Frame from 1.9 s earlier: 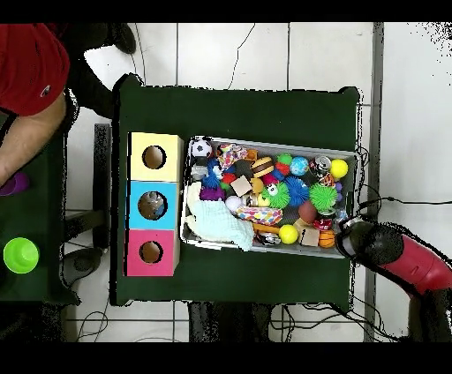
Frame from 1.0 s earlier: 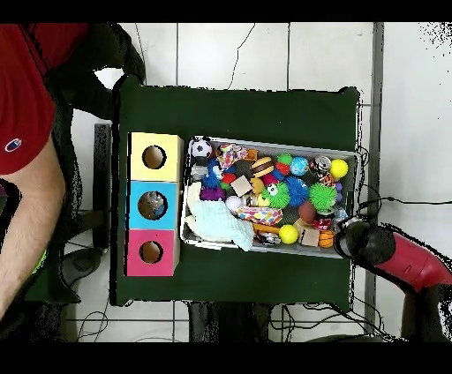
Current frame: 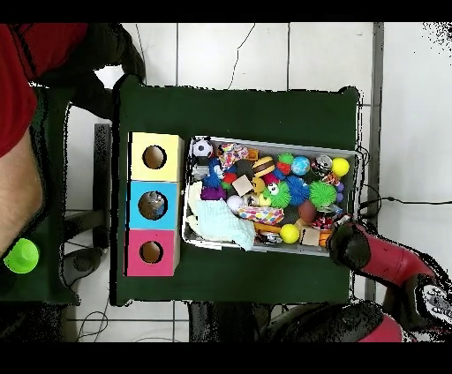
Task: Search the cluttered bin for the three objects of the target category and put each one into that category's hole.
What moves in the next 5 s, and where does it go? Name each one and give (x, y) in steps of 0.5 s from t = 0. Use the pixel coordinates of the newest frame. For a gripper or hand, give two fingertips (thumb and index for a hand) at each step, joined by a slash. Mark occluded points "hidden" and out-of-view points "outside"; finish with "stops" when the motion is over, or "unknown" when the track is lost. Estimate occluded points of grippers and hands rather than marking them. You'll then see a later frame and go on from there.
hand on the left: outside outside outside outside outside (6, 198)/(0, 203) (6, 192)/(0, 197) (8, 183)/(0, 189) (13, 171)/(1, 182) outside outside
gripper: (349, 218)/(358, 228) (348, 218)/(358, 227) (348, 219)/(357, 228) (347, 224)/(355, 234) (351, 231)/(359, 242) (376, 242)/(384, 254) (399, 234)/(407, 247) (388, 224)/(397, 237) (425, 231)/(432, 244) outside outside

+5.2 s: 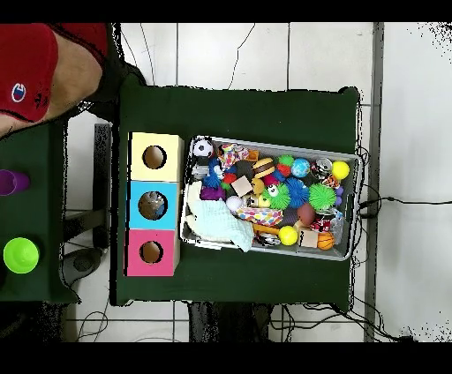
white paper note with red writing: hidden hidden hidden hidden hidden hidden (42, 234) (180, 167) (214, 79) (191, 44) (232, 108)
hand on the left: outside outside outside outside outside outside (58, 191)/(68, 189) (169, 134)/(174, 126) (221, 66)/(223, 55) (191, 58)/(206, 62) (244, 93)/(250, 85)
hand on the right: outside outside outside outside outside outside outside (119, 278)/(171, 255) (169, 274)/(211, 249) (182, 243)/(203, 228) (285, 306)/(281, 296)
gripper: outside outside (422, 206)/(430, 216) (395, 201)/(400, 212) (385, 202)/(390, 212) (400, 212)/(404, 222) (425, 241)/(430, 252) (429, 271)/(436, 279) (423, 252)/(431, 258) (418, 231)/(426, 235) (418, 213)/(426, 217)

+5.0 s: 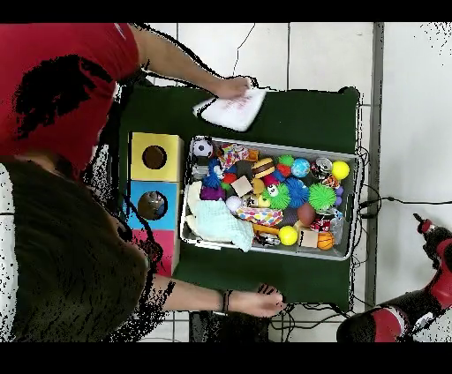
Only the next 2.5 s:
white paper note with red writing: (232, 108) (247, 125) stops
hand on the left: (244, 93)/(250, 85) (254, 110)/(263, 94) stops
hand on the right: (285, 306)/(281, 296) (389, 332)/(369, 340) (393, 326)/(374, 334) (393, 322)/(373, 330) (392, 321)/(371, 328) (391, 319)/(370, 325)
gripper: (418, 215)/(426, 219) (416, 209)/(424, 211) (408, 200)/(418, 199) (410, 194)/(420, 194) (408, 192)/(418, 191) (408, 187)/(418, 186)

